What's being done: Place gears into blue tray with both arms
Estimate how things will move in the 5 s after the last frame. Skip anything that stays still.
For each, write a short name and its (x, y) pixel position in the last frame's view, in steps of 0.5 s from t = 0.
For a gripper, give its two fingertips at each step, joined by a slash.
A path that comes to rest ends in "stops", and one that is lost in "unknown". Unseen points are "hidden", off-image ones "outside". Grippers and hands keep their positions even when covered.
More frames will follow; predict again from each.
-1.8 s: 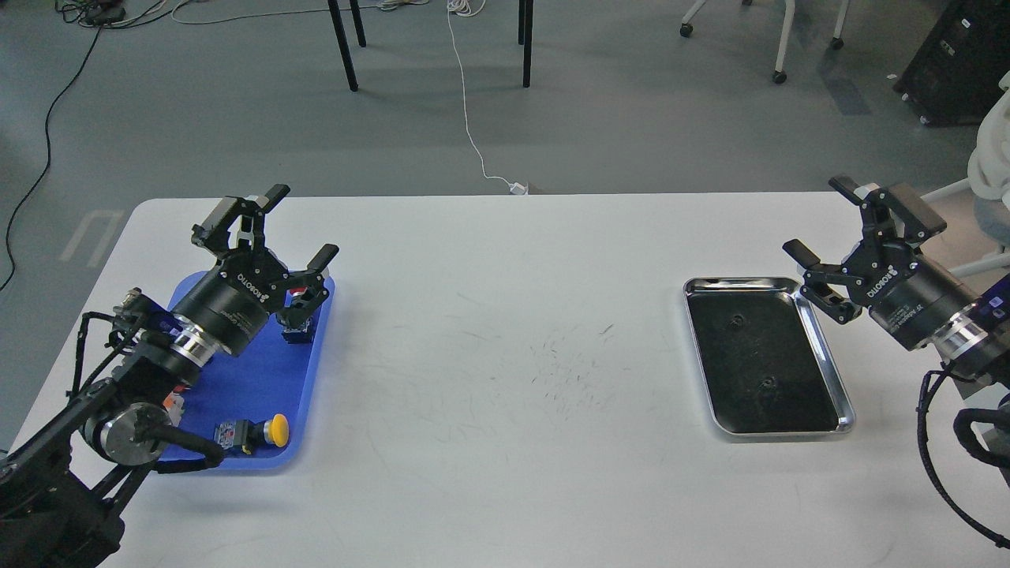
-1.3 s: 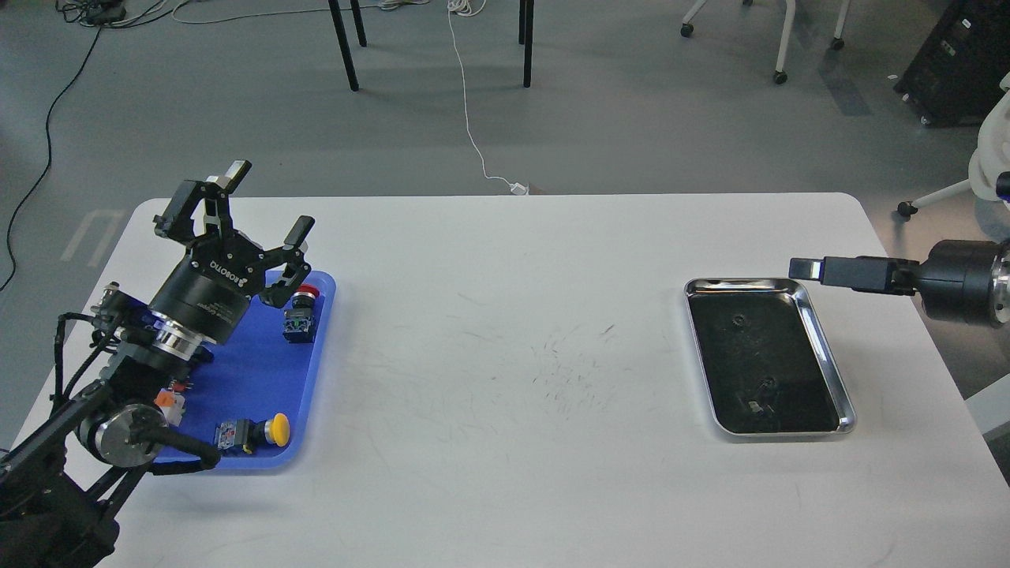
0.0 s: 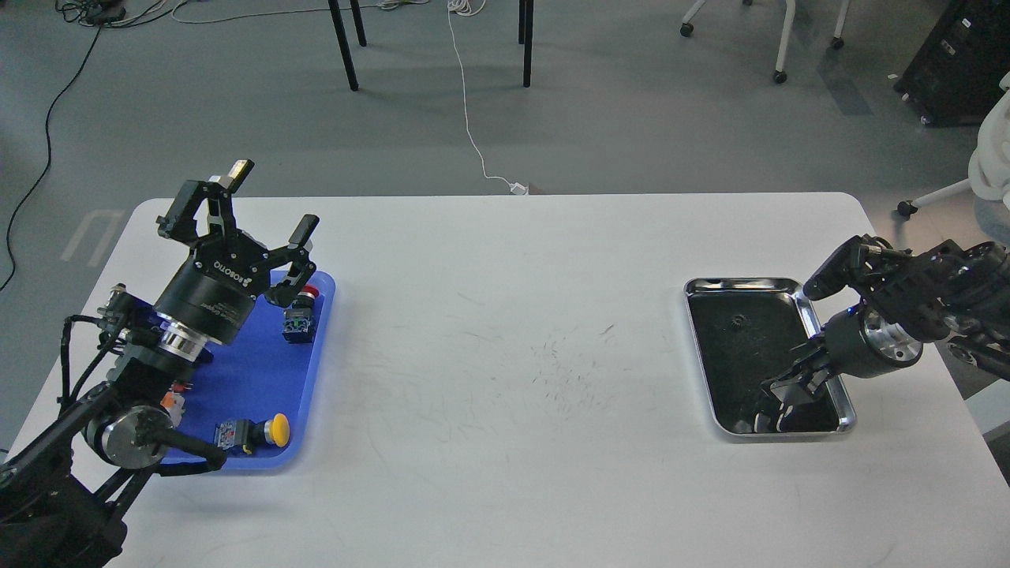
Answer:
small black gear: (769, 383) (769, 383) (766, 381) (750, 359) (687, 348) (567, 360) (529, 392) hidden (530, 398) (530, 398) hidden
robot's left gripper: (247, 166)/(310, 217) (247, 166)/(310, 216) (246, 167)/(309, 217) (246, 166)/(309, 217) (243, 164)/(306, 215) (235, 159)/(300, 209) (228, 168)/(293, 217) (228, 171)/(292, 220) (225, 171)/(290, 220) (251, 159)/(300, 212) (510, 319)/(478, 305)
robot's right gripper: (769, 390)/(796, 359) (763, 400)/(786, 374) (759, 395)/(776, 376) (762, 389)/(769, 380) (678, 313)/(685, 304) (559, 371)/(565, 360) (529, 399)/(535, 387) (526, 417)/(541, 387) (529, 358)/(560, 316) (646, 211)/(673, 242) (786, 196)/(759, 254)

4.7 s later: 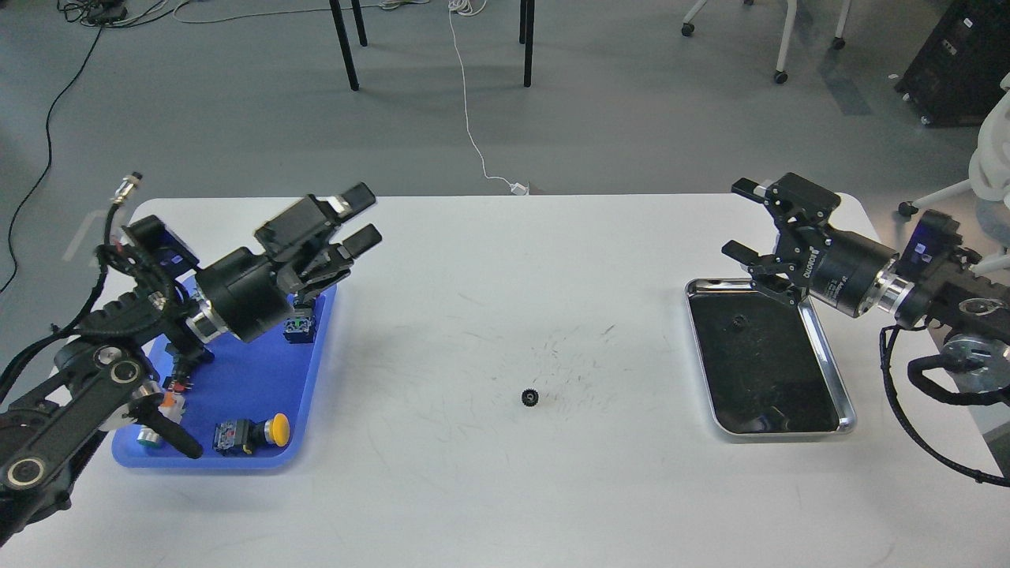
small black gear: (530, 398) hidden (530, 398) (530, 398) (525, 383) (513, 345) (381, 314) (264, 379) (253, 386) stops
robot's left gripper: (364, 191)/(373, 230) (544, 399)/(513, 350) (555, 407)/(530, 361) (554, 410)/(533, 373) (542, 405)/(536, 394) (534, 385)/(530, 379) (330, 293)/(325, 285) (270, 383)/(262, 373) (265, 401)/(229, 357) (347, 253)/(309, 241) (336, 146)/(349, 194)
robot's right gripper: (733, 186)/(724, 242) (808, 209)/(773, 267) (810, 215)/(775, 272) (808, 217)/(773, 274) (809, 218)/(774, 275) (811, 215)/(775, 273) (813, 212)/(776, 270) (813, 213)/(776, 271) (813, 213)/(776, 270) (809, 197)/(798, 253) (767, 269)/(816, 260)

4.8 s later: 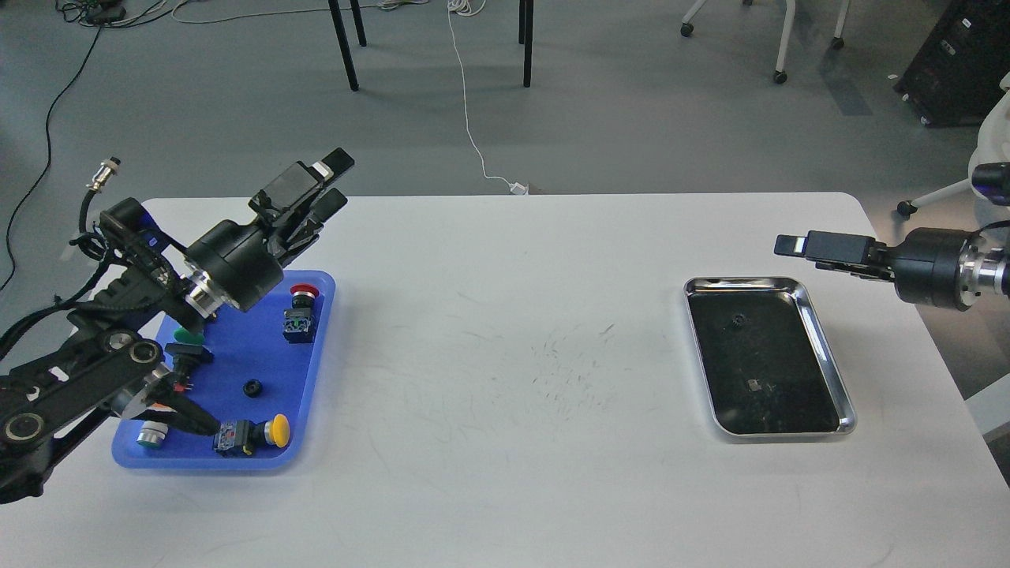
small black gear: (739, 320) hidden hidden (739, 320) (739, 320) (739, 320) (738, 318) (736, 314) (679, 280) (549, 330) (506, 357)
robot's left gripper: (340, 151)/(340, 192) (315, 131)/(341, 185) (309, 131)/(336, 184) (312, 130)/(339, 184) (312, 130)/(339, 183) (299, 117)/(329, 172) (301, 118)/(331, 172) (301, 117)/(330, 172) (300, 117)/(330, 172) (299, 119)/(328, 174) (298, 129)/(326, 183)
robot's right gripper: (777, 250)/(817, 261) (731, 295)/(779, 270) (724, 322)/(757, 300) (731, 324)/(760, 306) (736, 334)/(757, 320) (742, 330)/(760, 319) (741, 331)/(752, 325) (735, 322)/(744, 316) (707, 276)/(716, 269) (546, 344)/(552, 334) (509, 373)/(516, 360)

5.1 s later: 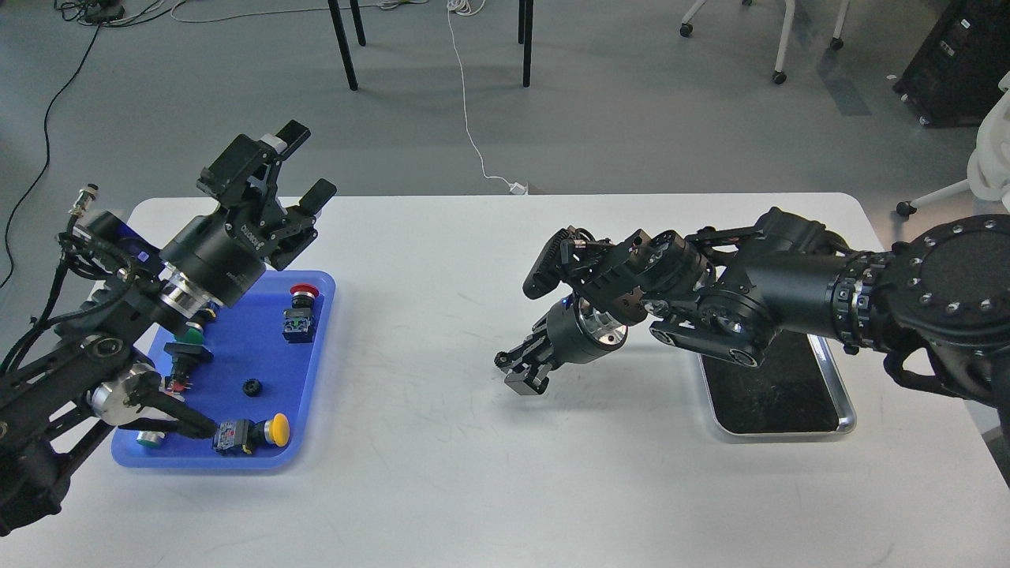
small black gear: (503, 360) (510, 364) (511, 364) (511, 364) (511, 364) (511, 364) (429, 340) (325, 309) (235, 333) (245, 352) (248, 353)
robot's left gripper: (298, 129)/(326, 183) (297, 130)/(326, 184) (309, 136)/(334, 189) (479, 335)/(444, 304) (539, 380)/(513, 330) (538, 382)/(522, 351) (520, 367)/(517, 361) (406, 286)/(402, 280) (236, 343)/(229, 337) (262, 355)/(249, 343) (267, 301)/(225, 274)
robot's right gripper: (508, 377)/(516, 361) (504, 391)/(525, 351) (500, 248)/(540, 248) (812, 176)/(772, 230) (839, 208)/(795, 259) (841, 208)/(797, 259) (835, 209)/(791, 260) (828, 206)/(785, 257) stops

